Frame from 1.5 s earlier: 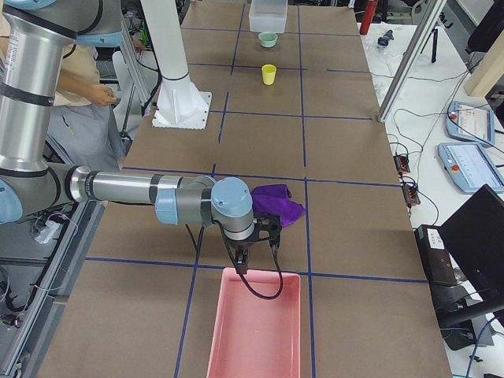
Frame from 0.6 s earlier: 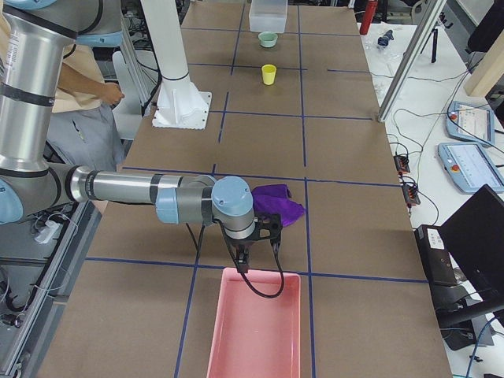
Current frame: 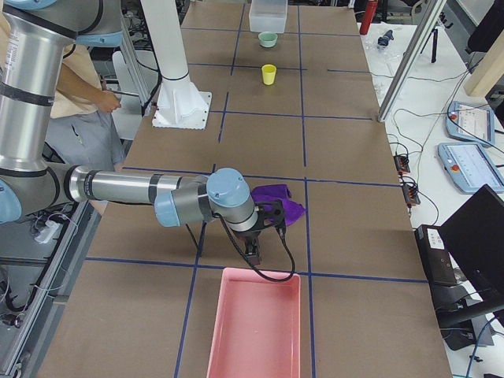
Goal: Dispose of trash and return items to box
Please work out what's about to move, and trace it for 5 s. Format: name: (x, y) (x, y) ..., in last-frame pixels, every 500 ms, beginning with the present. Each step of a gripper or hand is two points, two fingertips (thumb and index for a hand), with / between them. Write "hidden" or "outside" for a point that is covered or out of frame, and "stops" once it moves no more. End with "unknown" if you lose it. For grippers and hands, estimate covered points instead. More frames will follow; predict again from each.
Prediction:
yellow cup: (269, 74) (269, 74) (269, 74) (269, 74) (269, 74) (274, 59) (280, 42) (286, 24) (286, 9) (281, 3) (273, 8)
person's hand: (117, 99)/(121, 106) (114, 102)/(116, 109) (112, 104)/(111, 112) outside outside outside outside outside outside outside outside
robot's left gripper: outside outside/(292, 3) (288, 24)/(284, 27) (275, 44)/(276, 48) (271, 63)/(273, 68) (267, 71)/(268, 74) (273, 61)/(273, 62) (289, 24)/(289, 24) outside outside (275, 6)/(275, 7)
robot's right gripper: (258, 229)/(261, 256) (268, 202)/(275, 228) (272, 196)/(279, 221) (272, 197)/(280, 222) (273, 200)/(280, 225) stops

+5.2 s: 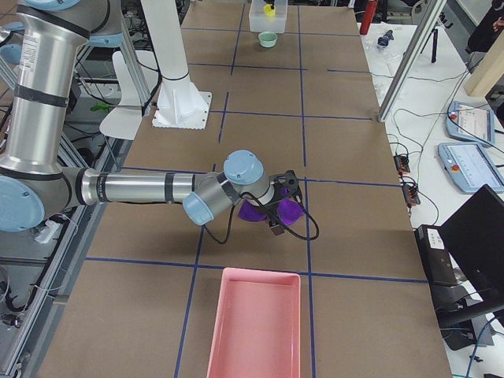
purple cloth: (272, 206) (272, 206) (272, 206) (272, 206) (272, 206) (272, 206) (272, 206) (272, 208) (279, 214) (268, 262) (257, 309)
robot's left gripper: (272, 12)/(272, 13) (264, 16)/(264, 16) (265, 15)/(261, 17) (275, 8)/(266, 13) outside/(277, 2) outside stops
robot's right gripper: (274, 205)/(282, 229) (274, 205)/(282, 229) (274, 204)/(281, 229) (273, 196)/(280, 219) (266, 184)/(272, 205) (260, 188)/(263, 206) (256, 198)/(259, 212) (259, 204)/(259, 206) (270, 210)/(270, 211) (277, 239)/(278, 239) (263, 283)/(264, 284)

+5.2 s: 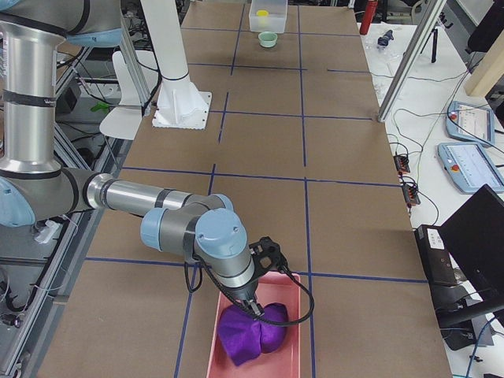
light green bowl: (268, 39) (268, 39) (268, 39) (268, 39) (268, 39) (268, 39) (267, 38) (266, 33) (268, 26) (277, 13) (282, 5)
robot's left gripper: outside outside (284, 2)/(278, 8) (272, 23)/(267, 28) (271, 31)/(269, 35) (272, 35)/(270, 39) (272, 39)/(271, 41) (268, 38)/(267, 38) (273, 22)/(273, 22) (284, 4)/(284, 4) (285, 3)/(285, 3)
robot's right gripper: (250, 299)/(255, 309) (259, 257)/(265, 289) (271, 212)/(275, 241) (270, 208)/(274, 236) (266, 210)/(270, 238) stops

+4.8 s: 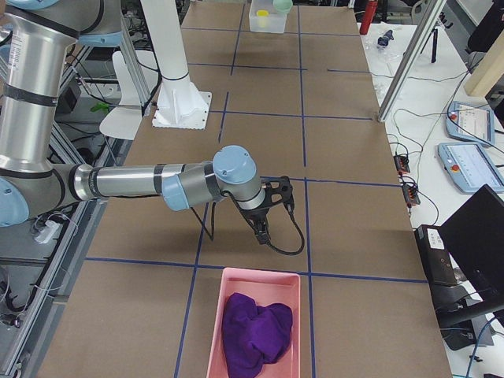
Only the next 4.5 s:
light green bowl: (283, 5) (279, 6) (276, 8) (276, 14) (275, 18) stops
robot's left gripper: (286, 2)/(286, 3) (283, 3)/(282, 3) (280, 4)/(279, 4) outside/(280, 3) outside outside stops
robot's right gripper: (264, 211)/(268, 238) (264, 210)/(269, 237) (264, 210)/(269, 237) (266, 207)/(271, 234) (268, 206)/(272, 232) (255, 213)/(256, 239) (250, 221)/(251, 247) (249, 225)/(248, 251) (249, 225)/(248, 252) (247, 231)/(246, 257)

